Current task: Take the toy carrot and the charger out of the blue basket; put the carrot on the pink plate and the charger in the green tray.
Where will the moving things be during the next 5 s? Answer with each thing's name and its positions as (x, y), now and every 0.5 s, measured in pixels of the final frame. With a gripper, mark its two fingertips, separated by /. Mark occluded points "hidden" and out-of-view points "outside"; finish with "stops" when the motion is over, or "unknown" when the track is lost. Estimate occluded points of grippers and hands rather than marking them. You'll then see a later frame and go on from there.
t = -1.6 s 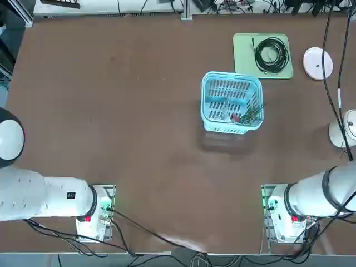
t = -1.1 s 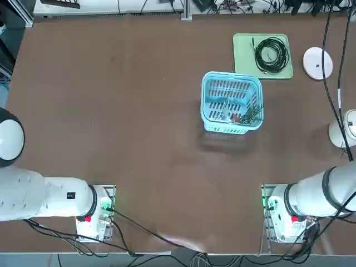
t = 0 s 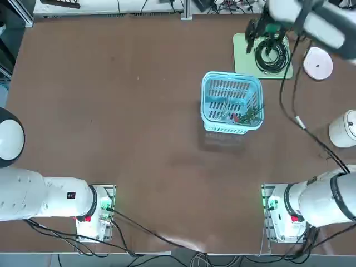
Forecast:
right gripper: (248, 52)/(266, 54) (237, 82)/(251, 83) (228, 106)/(240, 107) (226, 111)/(238, 112) (226, 113)/(238, 114) (227, 115)/(238, 116) (228, 117)/(239, 118) (228, 118)/(240, 120) (229, 121)/(240, 121) (231, 122)/(239, 122) (232, 122)/(238, 123)

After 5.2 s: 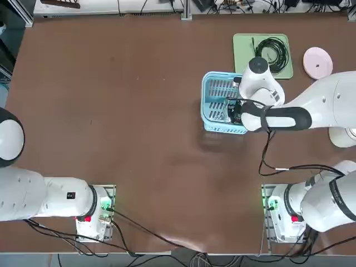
toy carrot: (244, 117) (244, 115) (247, 102) (260, 75) (289, 58) (318, 41) (334, 45) (339, 49) (339, 52) (337, 53) (335, 55)
right gripper: (233, 122)/(238, 123) (233, 120)/(238, 121) (235, 109)/(244, 110) (245, 83)/(255, 85) (273, 68)/(283, 69) (302, 52)/(312, 52) (324, 52)/(332, 53) (330, 55)/(336, 54) (329, 57)/(335, 56) (327, 58)/(334, 56) (325, 60)/(332, 57)

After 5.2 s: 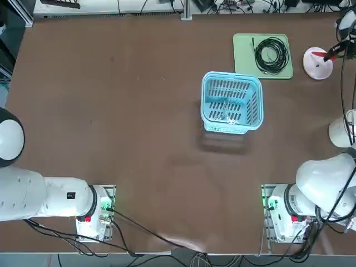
toy carrot: (335, 55) (335, 55) (327, 72) stops
right gripper: (325, 61)/(332, 58) (324, 61)/(332, 58) (323, 61)/(335, 55) (324, 54)/(337, 48) (325, 36)/(340, 30) (308, 28)/(325, 26) (274, 48)/(290, 48) (243, 73)/(257, 75) (229, 91)/(244, 93) (224, 95)/(238, 98) (222, 98)/(236, 101)

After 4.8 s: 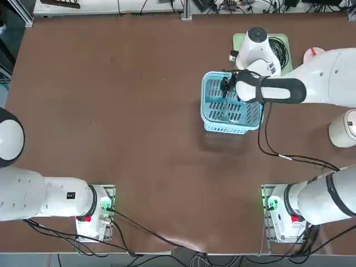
light blue charger with white cable: (225, 110) (225, 110) (225, 110) (225, 110) (225, 110) (226, 110) (228, 109) (234, 108) (240, 105) (248, 86) (263, 67)
right gripper: (224, 97)/(238, 100) (220, 99)/(234, 101) (222, 100)/(234, 102) (223, 100)/(234, 102) (226, 101)/(231, 102) (228, 100)/(231, 100) (231, 96)/(234, 97) (234, 97)/(238, 97) (243, 90)/(246, 91) (250, 68)/(255, 68) (264, 50)/(268, 50)

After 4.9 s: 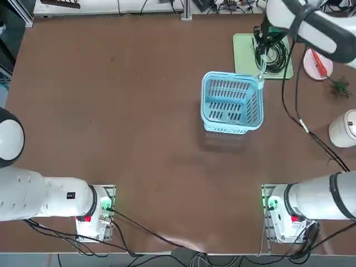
light blue charger with white cable: (262, 71) (265, 55) (261, 56) (260, 55) (259, 55) (258, 55) (258, 57) (261, 57) (264, 58) stops
right gripper: (262, 53)/(266, 54) (269, 38)/(273, 38) (263, 40)/(266, 40) (261, 40)/(264, 40) (259, 41)/(261, 41) (257, 42)/(260, 42) (259, 43)/(262, 43) (260, 43)/(267, 42) (259, 43)/(272, 40) (259, 39)/(272, 38) (268, 25)/(284, 22)

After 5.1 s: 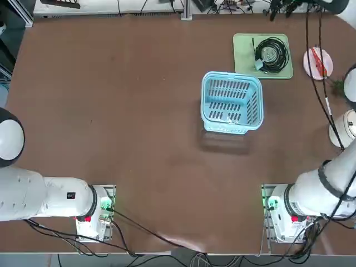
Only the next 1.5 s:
right gripper: (271, 21)/(288, 17) (290, 13)/(309, 12) (294, 13)/(314, 13) (290, 16)/(310, 17)

